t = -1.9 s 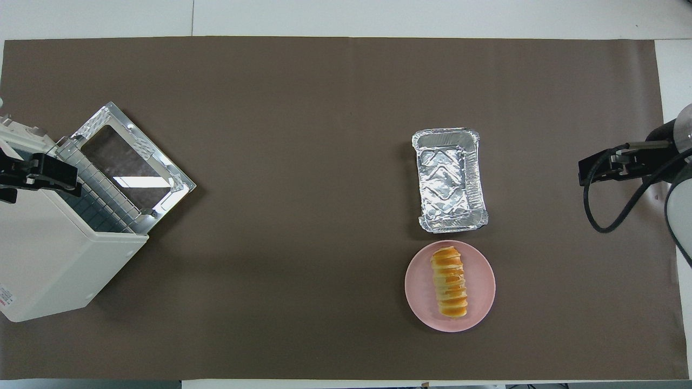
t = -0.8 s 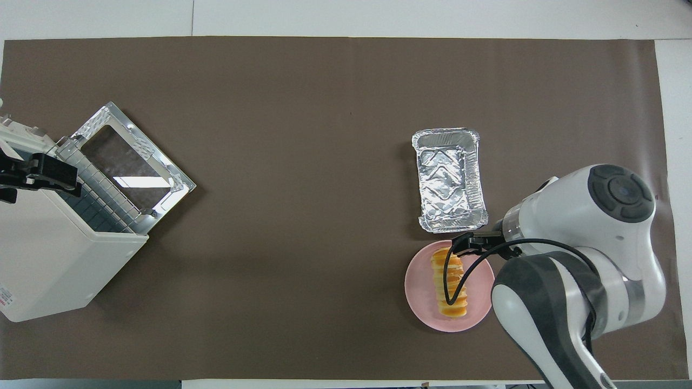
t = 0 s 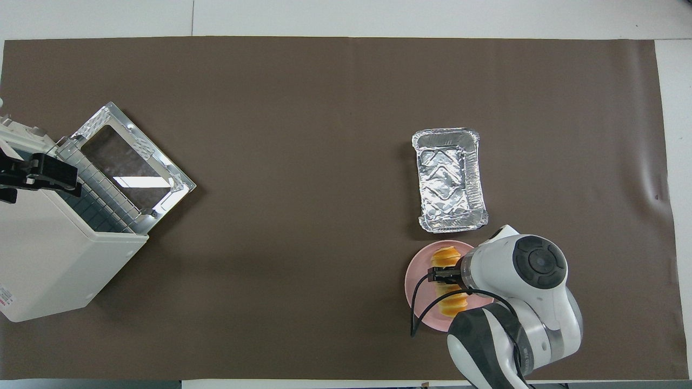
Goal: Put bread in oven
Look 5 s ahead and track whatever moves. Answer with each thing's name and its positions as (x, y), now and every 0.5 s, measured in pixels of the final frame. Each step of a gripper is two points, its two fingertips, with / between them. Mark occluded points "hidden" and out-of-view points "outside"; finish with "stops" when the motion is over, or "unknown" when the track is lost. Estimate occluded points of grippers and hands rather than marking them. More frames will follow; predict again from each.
golden ridged bread roll: (450, 282) (451, 281) (467, 260) (489, 217) (460, 188) (440, 177) (434, 180) (434, 180) (434, 180) (431, 177) (386, 163)
aluminium foil tray: (450, 180) (450, 180) (450, 180) (450, 180) (450, 180) (448, 180) (447, 179) (447, 179) (447, 179) (443, 176) (397, 162)
robot's right gripper: (469, 278)/(435, 277) (453, 277)/(448, 277) (472, 251)/(468, 250) (480, 184)/(476, 184) (454, 167)/(450, 166) (438, 180)/(434, 180) (459, 172)/(433, 171) (490, 166)/(452, 164) (483, 184)/(455, 182) (467, 178)/(467, 178) (417, 161)/(416, 161)

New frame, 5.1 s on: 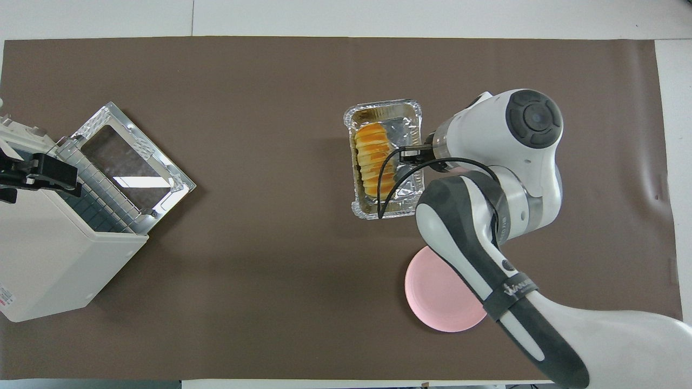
golden ridged bread roll: (374, 160) (285, 172) (268, 182) (268, 182) (268, 182) (268, 182) (268, 182) (268, 182) (267, 181) (227, 163) (148, 157)
aluminium foil tray: (385, 159) (292, 172) (275, 183) (276, 182) (276, 182) (276, 182) (276, 182) (276, 182) (274, 179) (229, 155) (150, 152)
robot's left gripper: (73, 190)/(12, 196) (73, 190)/(12, 196) (73, 190)/(12, 196) (77, 188)/(15, 194) (186, 156)/(129, 161) (305, 162)/(261, 162) (326, 180)/(287, 178) (330, 199)/(302, 198) (307, 194)/(306, 194) (268, 159)/(267, 159) (176, 140)/(176, 140)
robot's right gripper: (399, 164)/(398, 164) (314, 178)/(313, 178) (311, 188)/(302, 187) (371, 157)/(328, 155) (519, 135)/(468, 143) (593, 170)/(538, 174) (614, 180)/(561, 181) (620, 181)/(566, 185) stops

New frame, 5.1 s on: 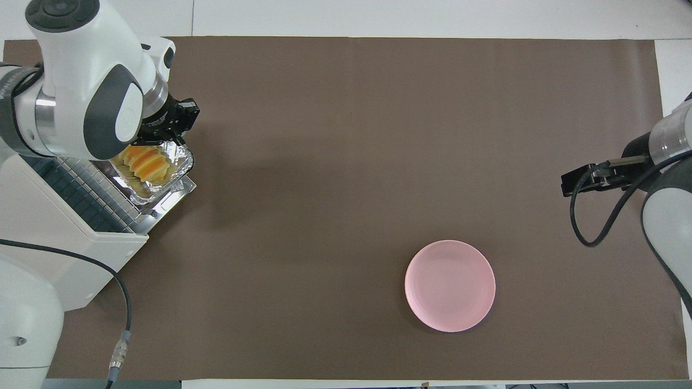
golden ridged bread roll: (135, 156) (90, 173) (73, 188) (74, 199) stops
aluminium foil tray: (137, 151) (92, 170) (77, 180) (71, 191) stops
robot's left gripper: (167, 140)/(166, 141) (129, 156)/(128, 156) (110, 176)/(110, 177) (105, 188)/(105, 189) (108, 195)/(106, 196) (119, 180)/(91, 196) (112, 143)/(66, 166) (106, 139)/(52, 155) (72, 172)/(12, 180) (83, 182)/(24, 187) (67, 182)/(10, 185)

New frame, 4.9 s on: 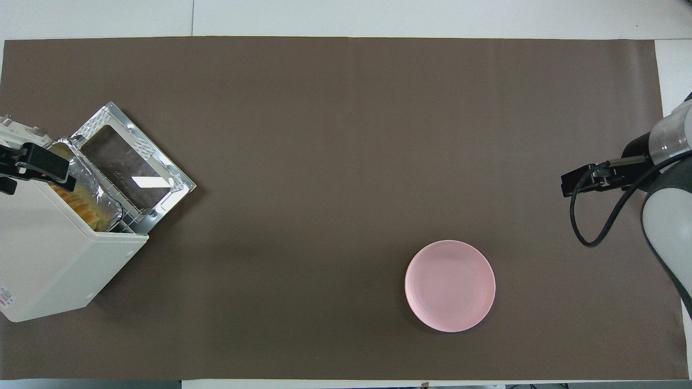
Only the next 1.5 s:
robot's left gripper: (67, 184)/(10, 188) (68, 181)/(10, 182) (60, 199)/(2, 201) (65, 198)/(7, 199)

